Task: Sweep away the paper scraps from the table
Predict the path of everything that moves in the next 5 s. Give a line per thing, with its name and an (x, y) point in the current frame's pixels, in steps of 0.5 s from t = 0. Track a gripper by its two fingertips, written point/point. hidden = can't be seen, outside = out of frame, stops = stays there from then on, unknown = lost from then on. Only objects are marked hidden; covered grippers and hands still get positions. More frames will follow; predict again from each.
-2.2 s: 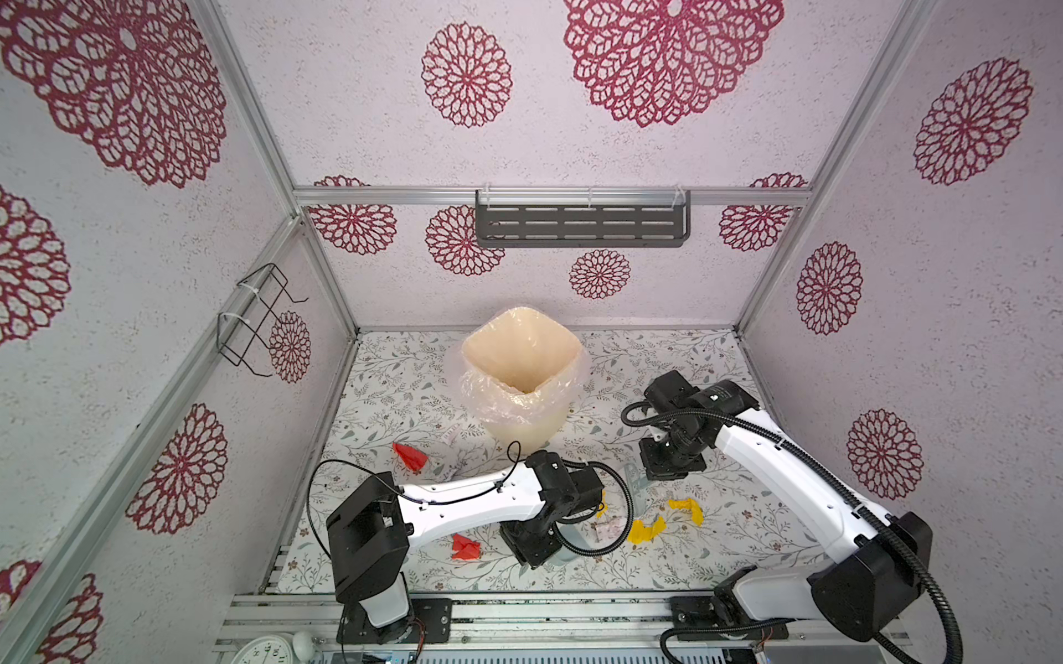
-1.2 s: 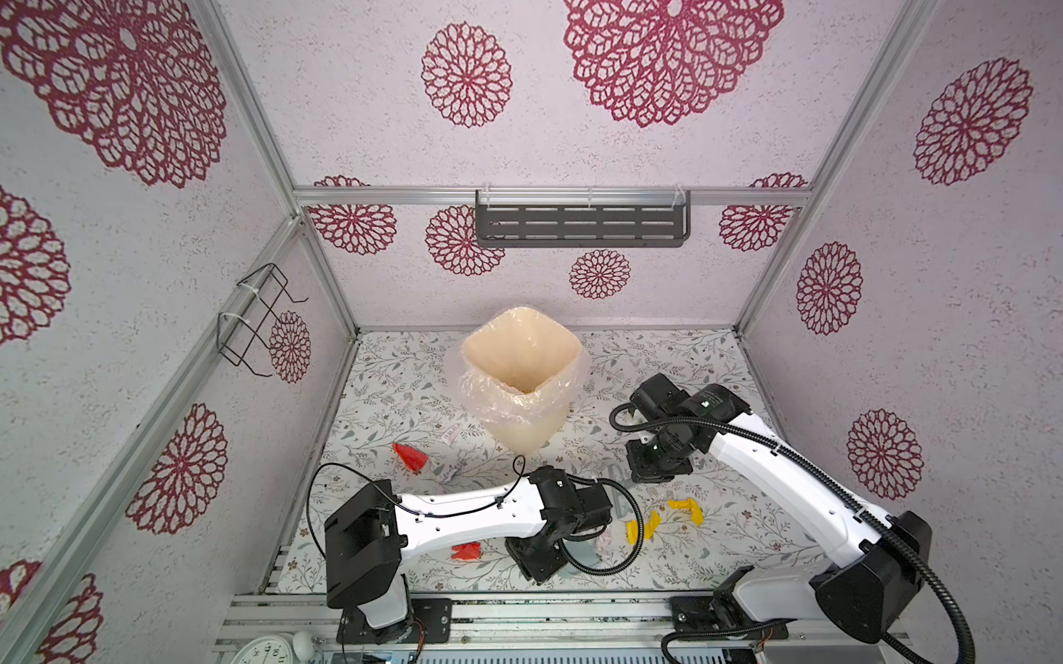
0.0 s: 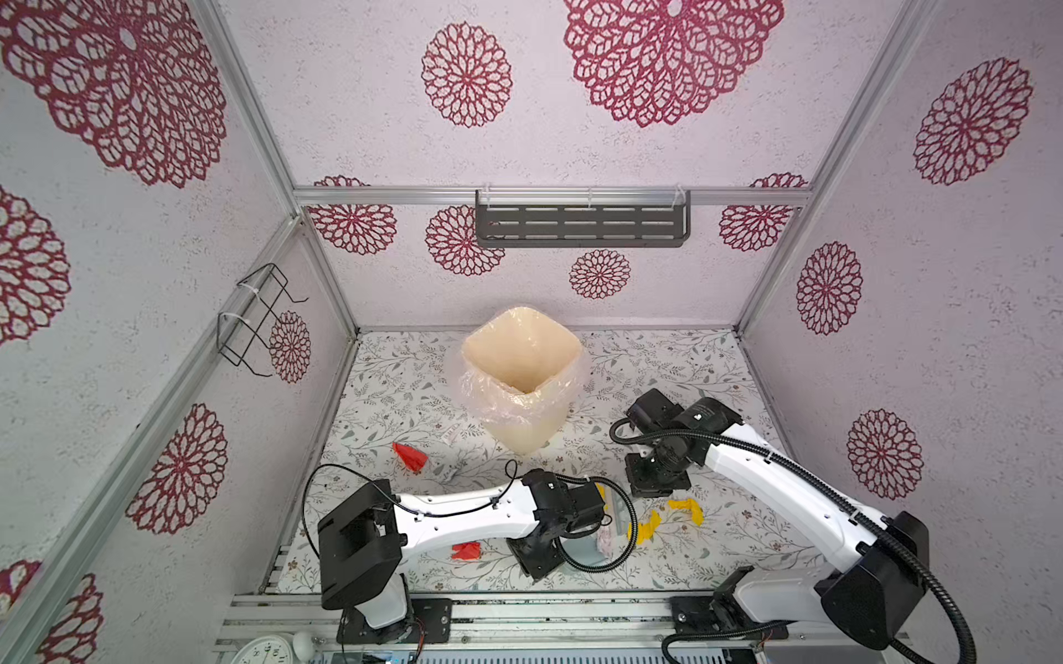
pale green dustpan: (573, 541) (575, 538) (575, 532) (575, 527) (575, 526) (573, 522) (572, 519) (570, 517) (571, 514) stops
small hand brush: (628, 503) (620, 505) (624, 489) (614, 473) (603, 476) (601, 479) (598, 473) (594, 465) stops
pink paper scrap: (608, 539) (595, 539) (596, 528) (596, 521) (591, 522) (584, 522) (582, 519) (580, 517) (580, 514) stops
robot's left gripper: (527, 561)/(533, 570) (528, 559)/(534, 568) (527, 551)/(534, 561) (526, 547)/(533, 556) (525, 548)/(531, 556) (523, 541)/(530, 549) (524, 538)/(530, 546) (523, 537)/(529, 545) (522, 533)/(529, 541) (524, 527)/(531, 536) (527, 523)/(533, 532)
robot's right gripper: (634, 494)/(639, 494) (621, 496)/(626, 496) (629, 486)/(634, 486) (624, 464)/(629, 463) (614, 481)/(618, 479) (602, 483)/(606, 482) (618, 457)/(622, 456) (604, 460)/(607, 458) (603, 475)/(607, 473) (619, 456)/(623, 455) (609, 452)/(613, 450)

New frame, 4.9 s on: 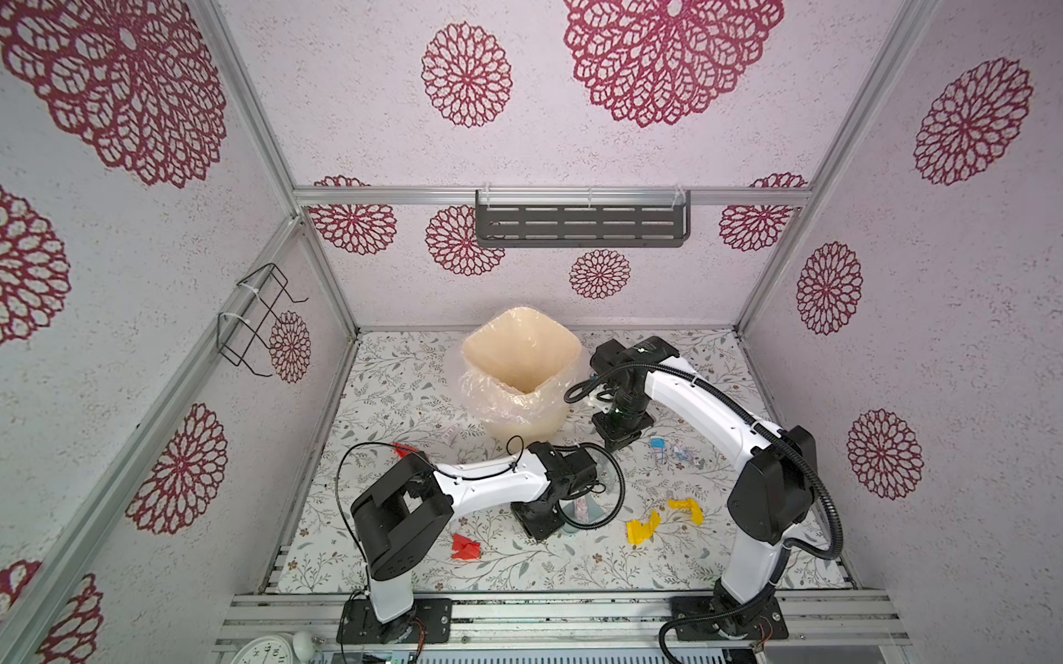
pale green dustpan: (573, 508) (573, 506) (574, 506) (577, 503) (579, 502) (582, 495) (594, 482) (606, 455) (595, 410) (525, 360) (504, 342)
small hand brush: (596, 455) (591, 462) (602, 459) (598, 455) (599, 455) (626, 445) (650, 443) (658, 445) (651, 438) (641, 437) (640, 437)
pink paper scrap: (581, 508) (581, 506) (582, 506) (583, 503) (583, 503) (585, 496) (597, 486) (610, 462) (598, 417) hidden hidden
robot's left gripper: (527, 524)/(533, 532) (527, 522)/(533, 531) (529, 522)/(535, 530) (532, 520)/(538, 529) (533, 520)/(539, 528) (536, 512)/(542, 520) (542, 500)/(549, 509) (550, 477)/(559, 486) (534, 443)/(545, 451) (483, 402)/(495, 406) (453, 385)/(465, 388)
robot's right gripper: (609, 450)/(613, 448) (602, 467)/(606, 465) (620, 452)/(625, 450) (604, 456)/(608, 454) (607, 454)/(611, 452) (635, 434)/(639, 432) (662, 434)/(667, 434) (672, 436)/(676, 436) (667, 433)/(671, 433) stops

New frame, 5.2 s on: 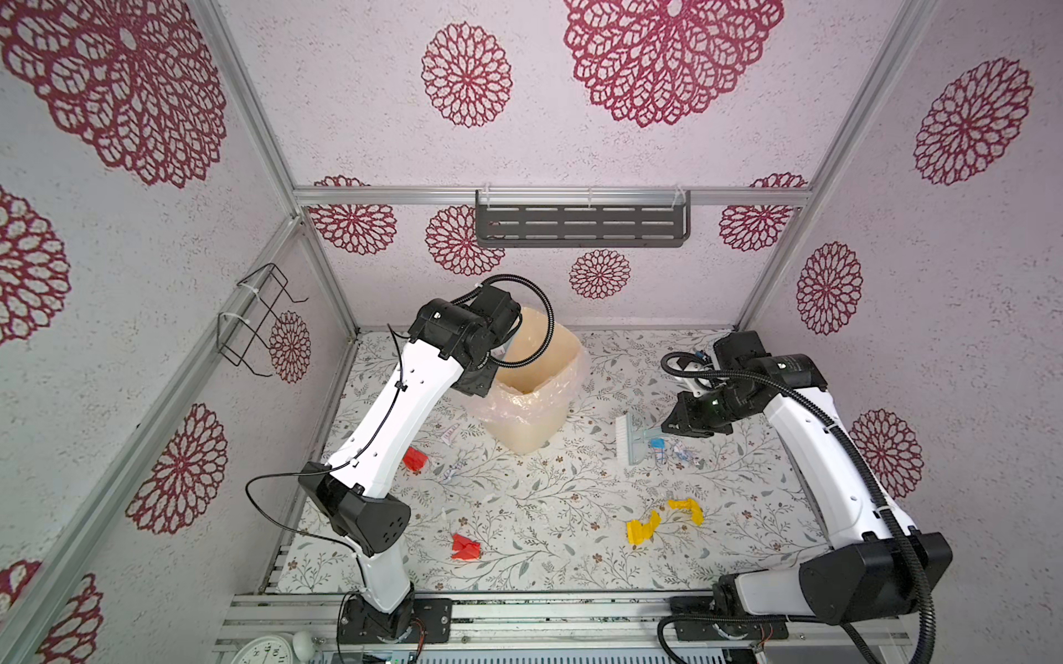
pale green dustpan: (495, 335) (503, 331) (507, 329) (510, 318) (524, 293) (578, 297) (618, 388) (596, 491) (597, 508) (598, 525) (598, 532)
small hand brush: (640, 437) (640, 440) (642, 446) (643, 448) (646, 447) (664, 457) (670, 480) (681, 505) (679, 514) (677, 523) (674, 524)
robot's left gripper: (454, 377)/(464, 381) (451, 361)/(459, 368) (458, 352)/(462, 362) (467, 333)/(467, 343) (478, 314)/(482, 324) (531, 334)/(538, 343) (571, 427)/(578, 437) (545, 504)/(551, 514) (547, 523)/(552, 533) (546, 536)/(552, 547) (544, 546)/(550, 556)
robot's right gripper: (664, 429)/(668, 429) (664, 430)/(668, 431) (664, 435)/(669, 436) (665, 436)/(670, 436) (667, 433)/(671, 434) (685, 450)/(690, 450) (686, 480)/(691, 481) (694, 504)/(700, 504) (695, 520)/(701, 520) (687, 519)/(692, 519) (680, 517)/(686, 517)

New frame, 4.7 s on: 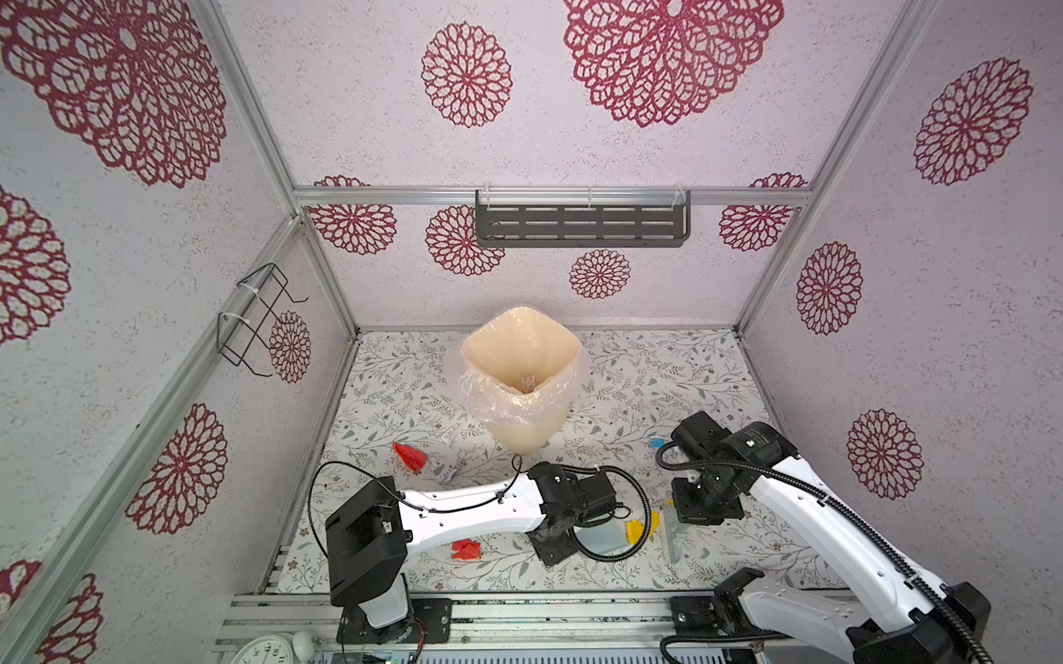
pale green dustpan: (598, 531) (598, 532) (598, 532) (598, 533) (599, 533) (600, 533) (603, 512) (606, 485) (605, 435) (553, 389) (488, 355)
small hand brush: (676, 526) (672, 522) (668, 519) (664, 516) (647, 508) (630, 504) (642, 480) (659, 450) (649, 448) (640, 452) (630, 452)
yellow paper scrap: (641, 528) (639, 529) (637, 530) (636, 531) (626, 529) (600, 529) (597, 509) (601, 480) (601, 430) (543, 395) (485, 365)
robot's left gripper: (545, 541)/(550, 551) (542, 547)/(547, 557) (545, 550)/(549, 560) (547, 540)/(552, 550) (549, 541)/(553, 551) (550, 541)/(554, 551) (549, 534)/(554, 544) (557, 504)/(564, 513) (555, 466)/(564, 475) (502, 430)/(513, 436) (449, 398)/(460, 402)
robot's right gripper: (685, 519)/(690, 520) (675, 512)/(681, 512) (676, 500)/(682, 500) (673, 500)/(678, 499) (659, 497)/(664, 496) (624, 489)/(629, 488) (654, 469)/(659, 469) (667, 451)/(672, 451) (660, 448)/(664, 449) (655, 445)/(659, 446) (649, 445)/(653, 446)

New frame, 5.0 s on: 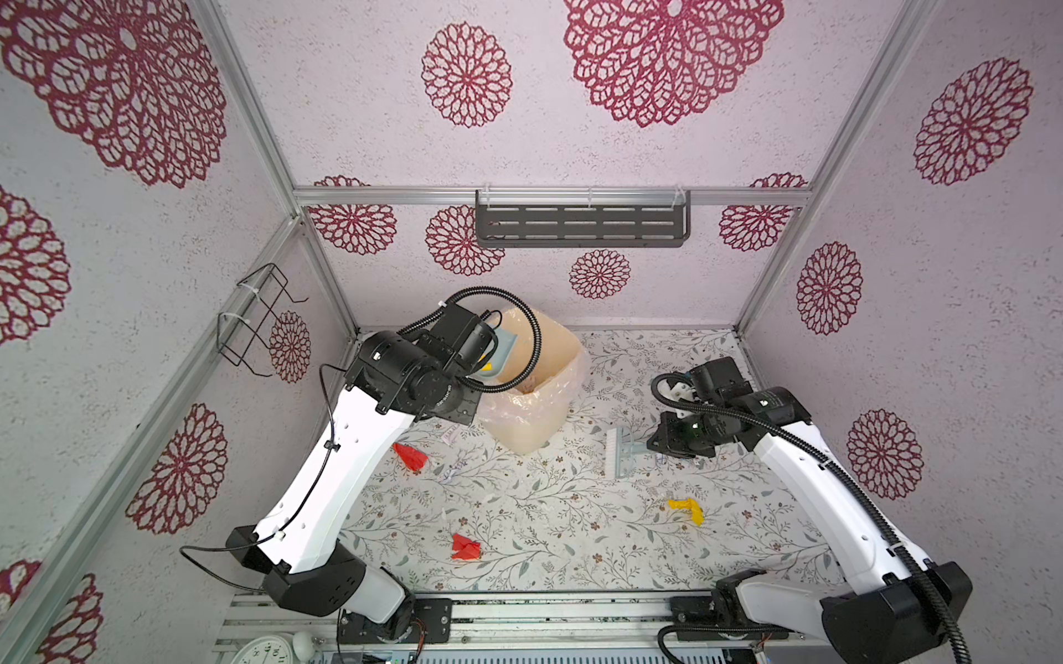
pale green dustpan: (488, 355) (500, 340) (501, 327) (501, 328) (505, 318) (544, 296) (598, 344) (619, 442) (616, 471) (606, 491) (603, 500)
small hand brush: (630, 452) (631, 456) (632, 460) (632, 463) (632, 462) (646, 457) (697, 456) (735, 494) (728, 514) (707, 512) (683, 508)
bent yellow paper scrap: (686, 510) (686, 510) (686, 510) (686, 510) (686, 510) (686, 510) (686, 510) (686, 510) (686, 510) (682, 510) (661, 506)
robot's left gripper: (449, 398)/(460, 402) (452, 375)/(463, 380) (463, 353)/(470, 361) (464, 351)/(466, 361) (462, 336)/(463, 346) (501, 325)/(506, 334) (558, 383)/(564, 393) (575, 457)/(581, 466) (568, 493)/(574, 501) (561, 513)/(567, 522) (557, 521)/(563, 530)
robot's right gripper: (649, 445)/(653, 446) (651, 451)/(655, 452) (653, 457)/(657, 458) (652, 458)/(657, 459) (651, 458)/(656, 459) (660, 450)/(665, 450) (710, 453)/(716, 454) (741, 482)/(747, 483) (729, 500)/(735, 501) (708, 497)/(714, 498) (686, 497)/(692, 497)

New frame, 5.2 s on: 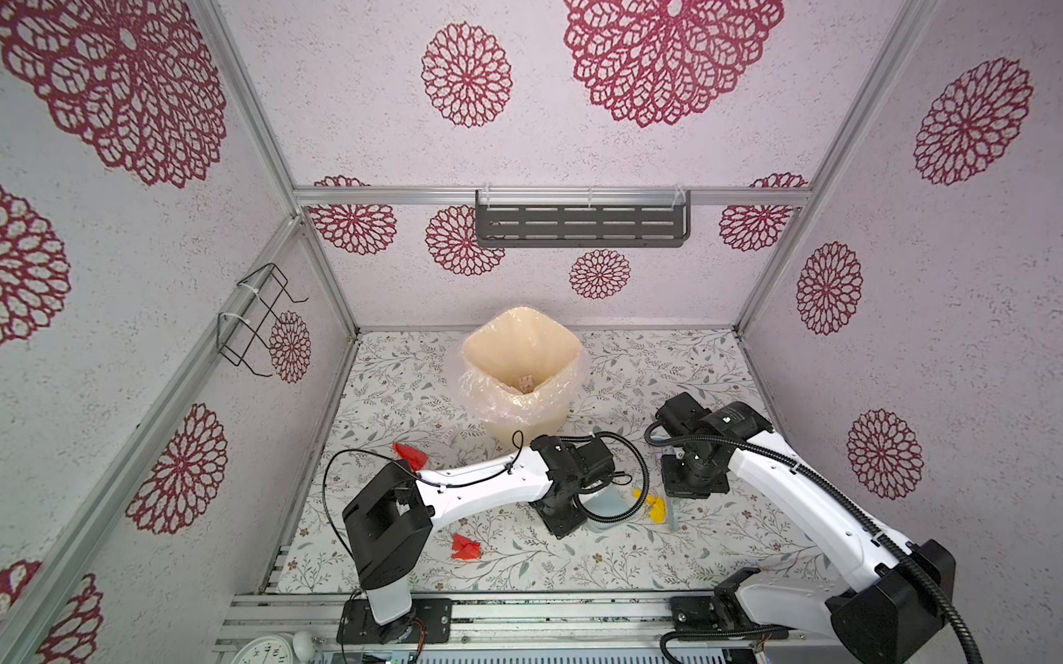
pale green dustpan: (603, 503) (610, 510) (612, 514) (611, 516) (613, 516) (611, 515) (617, 492) (628, 460) (611, 420) (535, 364) (496, 347)
small hand brush: (673, 506) (674, 500) (672, 496) (668, 493) (649, 492) (640, 478) (655, 469) (664, 470) (661, 470) stops
bent yellow paper scrap: (651, 505) (648, 503) (646, 503) (645, 503) (627, 503) (610, 503) (614, 479) (626, 445) (600, 423) (528, 369) (488, 352)
robot's left gripper: (557, 521)/(563, 530) (559, 524)/(564, 533) (567, 521)/(571, 530) (565, 521)/(570, 530) (564, 521)/(569, 530) (564, 520)/(569, 528) (568, 508)/(573, 517) (579, 483)/(587, 492) (553, 450)/(562, 459) (489, 405)/(500, 410) (440, 378)/(451, 383)
robot's right gripper: (678, 493)/(684, 493) (683, 481)/(689, 481) (682, 480)/(687, 479) (674, 478)/(679, 477) (659, 480)/(665, 479) (646, 475)/(651, 474) (678, 460)/(683, 460) (679, 469)/(684, 470) (677, 468)/(682, 469) (673, 464)/(678, 465) (672, 462)/(677, 463)

